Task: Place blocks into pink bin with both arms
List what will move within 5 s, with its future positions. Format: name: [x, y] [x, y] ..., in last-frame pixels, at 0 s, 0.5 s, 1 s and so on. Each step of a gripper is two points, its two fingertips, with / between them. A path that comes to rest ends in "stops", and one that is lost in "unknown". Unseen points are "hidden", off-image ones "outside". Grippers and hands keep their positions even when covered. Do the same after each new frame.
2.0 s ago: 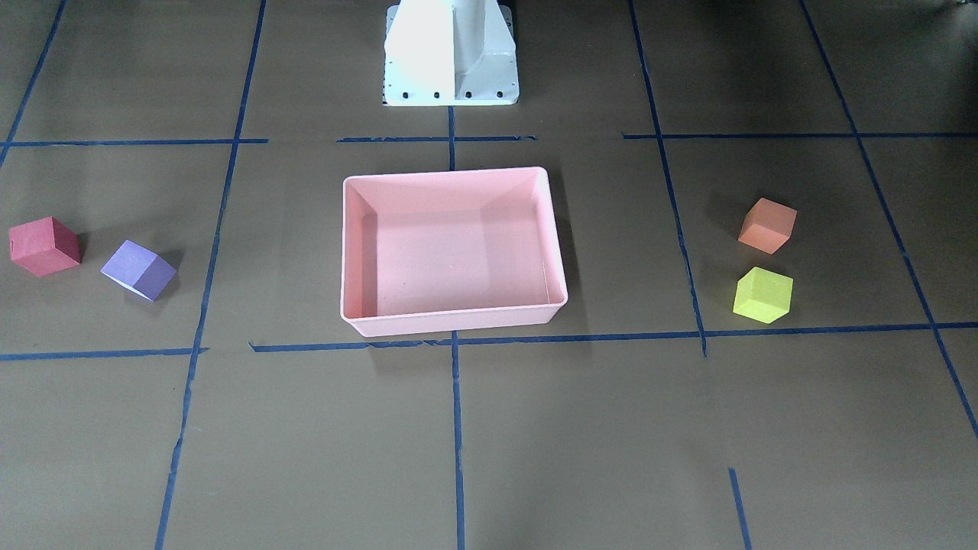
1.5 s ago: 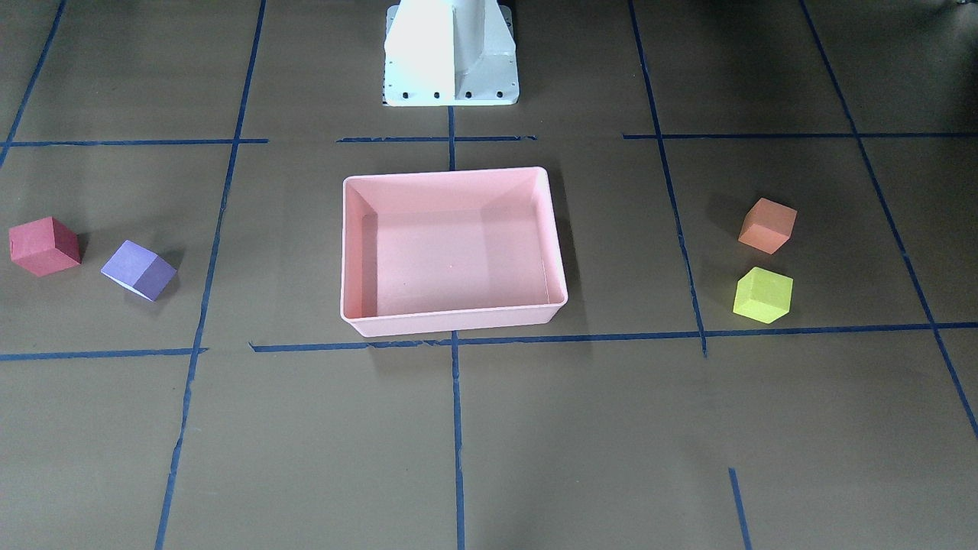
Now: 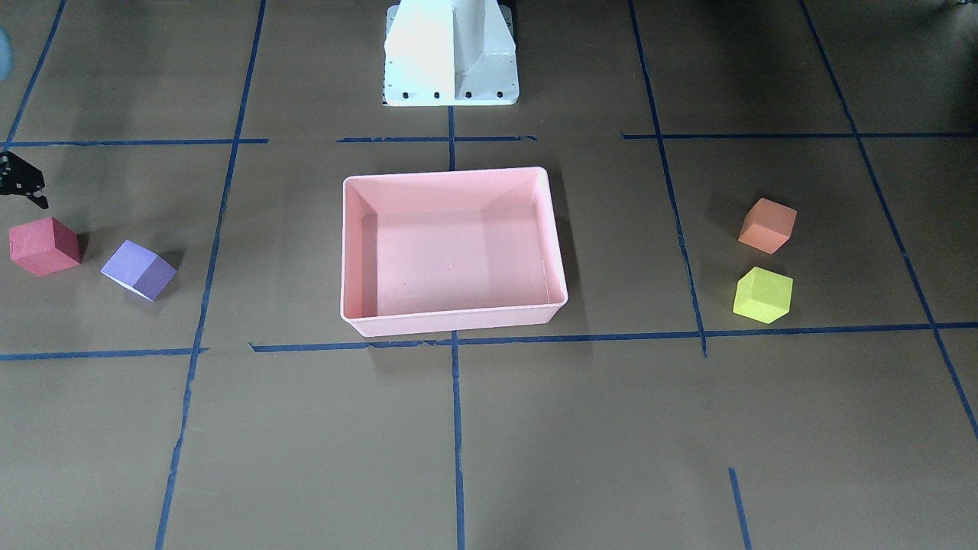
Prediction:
red block: [44, 246] [47, 247] [50, 247] [94, 237] [220, 206] [345, 176] [422, 196] [439, 228] stops
robot's left gripper: outside/[974, 132] outside/[974, 131] outside/[972, 126] outside/[969, 121] outside/[968, 125] outside/[965, 126] outside/[950, 130] [931, 176]/[884, 155] [845, 206]/[794, 190] [797, 222]/[747, 207] [792, 235]/[742, 221]
robot's right gripper: [43, 205]/outside [62, 222]/[4, 244] [75, 238]/[25, 258] [84, 227]/[45, 244] [176, 181]/[136, 201] [364, 168]/[328, 182] [441, 189]/[403, 198] [432, 179]/[378, 191] [368, 164]/[314, 176] [348, 165]/[294, 175] [346, 165]/[292, 175]

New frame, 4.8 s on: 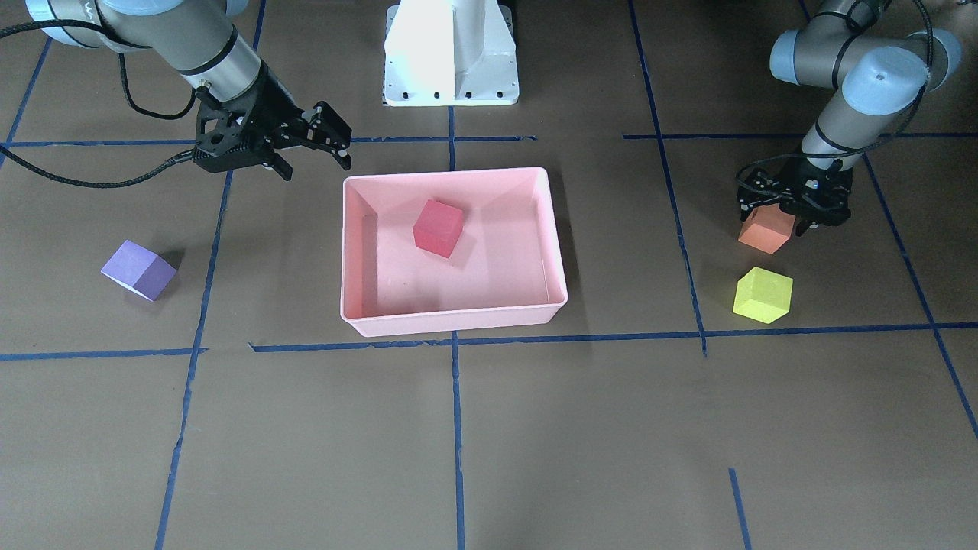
purple block: [139, 270] [139, 270] [139, 270] [139, 270] [139, 270] [139, 270] [139, 270] [139, 270] [140, 272] [169, 266] [253, 239]
orange block: [767, 225] [764, 226] [711, 209] [606, 192] [541, 207] [523, 232] [516, 240] stops
robot's left gripper: [793, 233]/[742, 219] [783, 235]/[737, 223] [734, 218]/[702, 206] [606, 196]/[573, 186] [525, 206]/[489, 198] [532, 207]/[483, 197] stops
robot's right gripper: [346, 165]/[292, 175] [345, 167]/[291, 176] [327, 174]/[273, 182] [252, 199]/[195, 205] [191, 229]/[132, 229] [159, 249]/[102, 242] [154, 263]/[99, 253] [155, 269]/[102, 255] [165, 268]/[113, 253] [164, 283]/[130, 272] [205, 275]/[168, 268]

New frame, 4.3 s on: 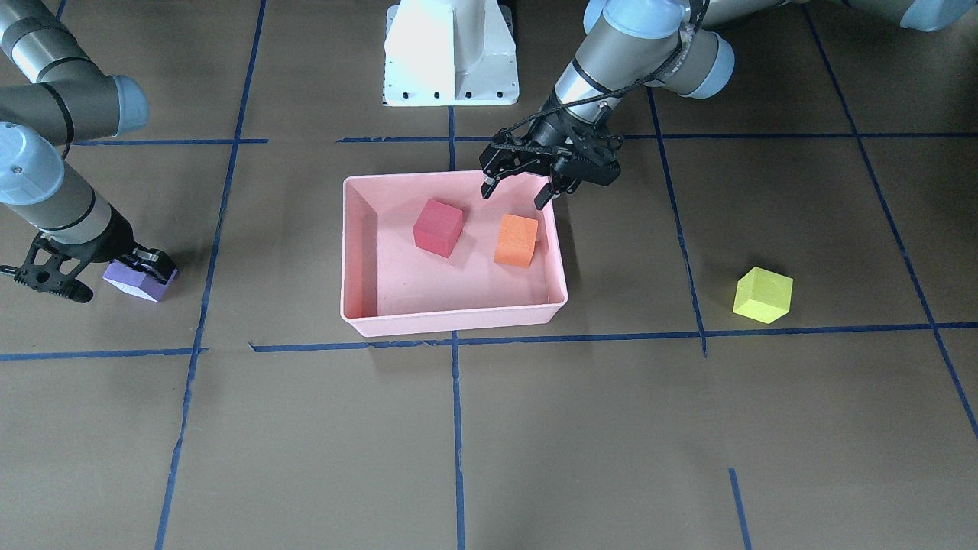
purple block: [141, 275] [225, 248] [309, 221] [368, 211] [377, 234] [381, 241] stops
yellow block: [763, 295] [763, 295] [763, 295] [763, 295] [763, 295] [763, 295] [763, 295] [736, 287] [710, 279] [683, 270] [540, 249]
robot's left gripper: [533, 207]/[484, 196] [535, 211]/[486, 200] [549, 196]/[500, 183] [626, 198]/[578, 186] [745, 237]/[694, 223] [807, 283]/[752, 265] [799, 307]/[745, 288] [794, 312]/[742, 294] [774, 308]/[740, 295] [683, 278]/[652, 269] [531, 237]/[496, 227]
robot's right gripper: [165, 277]/[125, 265] [179, 285]/[144, 275] [300, 236]/[262, 235] [410, 198]/[363, 201] [403, 192]/[349, 194] [335, 171]/[281, 173] [324, 170]/[270, 171] [326, 169]/[272, 171] [325, 170]/[271, 171] [295, 175]/[241, 175] [272, 180]/[217, 181]

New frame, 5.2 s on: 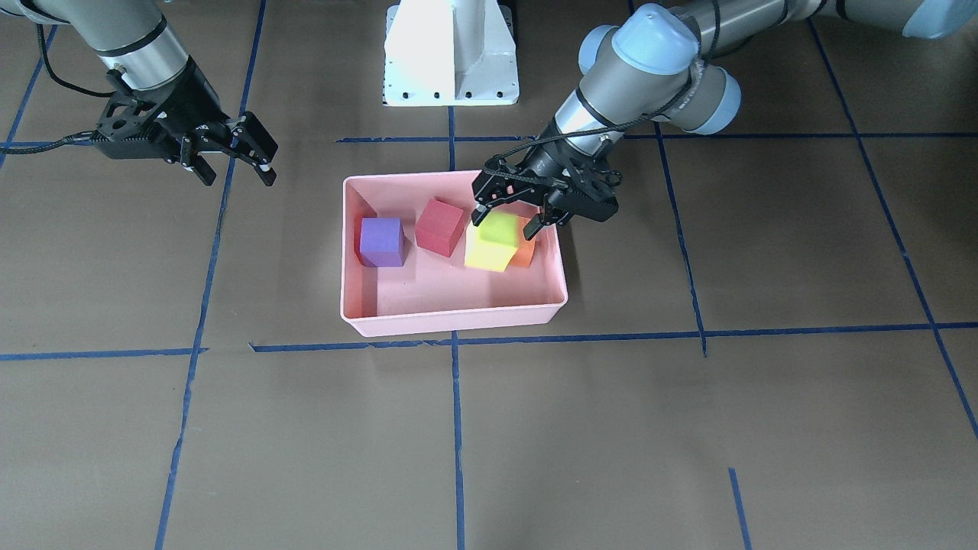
yellow block: [492, 241] [426, 268] [403, 277] stops
robot's left gripper: [520, 236]/[476, 223] [536, 236]/[486, 221] [672, 247]/[622, 230] [895, 230]/[842, 208] outside outside outside outside outside outside outside/[976, 149]
robot's right gripper: [270, 181]/[214, 181] [252, 186]/[196, 185] [157, 192]/[94, 196] [20, 196]/outside outside outside outside stops

